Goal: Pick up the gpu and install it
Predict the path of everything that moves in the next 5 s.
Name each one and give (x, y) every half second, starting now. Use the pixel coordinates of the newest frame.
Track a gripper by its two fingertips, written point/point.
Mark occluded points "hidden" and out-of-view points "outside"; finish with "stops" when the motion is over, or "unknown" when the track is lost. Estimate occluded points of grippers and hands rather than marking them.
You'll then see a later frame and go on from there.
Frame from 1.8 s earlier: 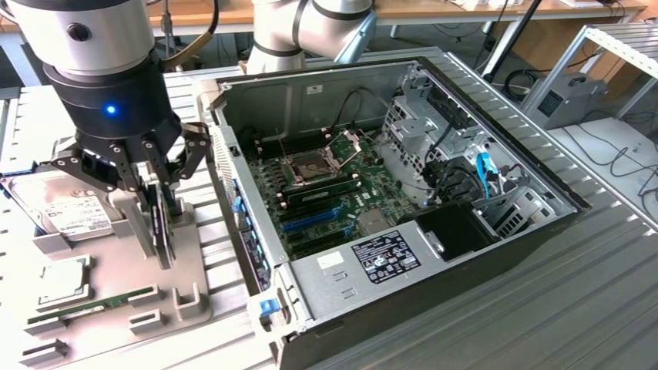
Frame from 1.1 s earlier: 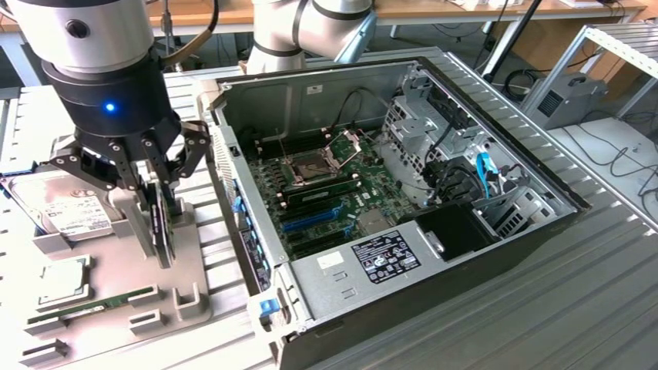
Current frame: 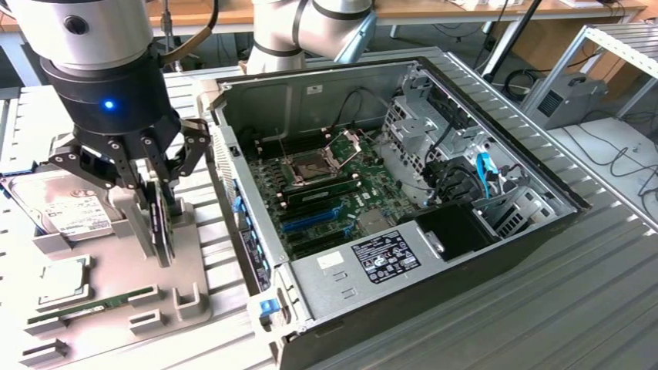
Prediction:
graphics card: (160, 216) (160, 214) (159, 212) (158, 210) (157, 205) (156, 199) (154, 193) (152, 187) (152, 185) stops
gripper: (234, 180)/(218, 181) (234, 179)/(218, 181) (234, 178)/(217, 179) (233, 173)/(217, 175) (233, 170)/(217, 172) (232, 163)/(215, 164) (231, 158)/(214, 159) (230, 152)/(213, 153) (230, 148)/(213, 149) stops

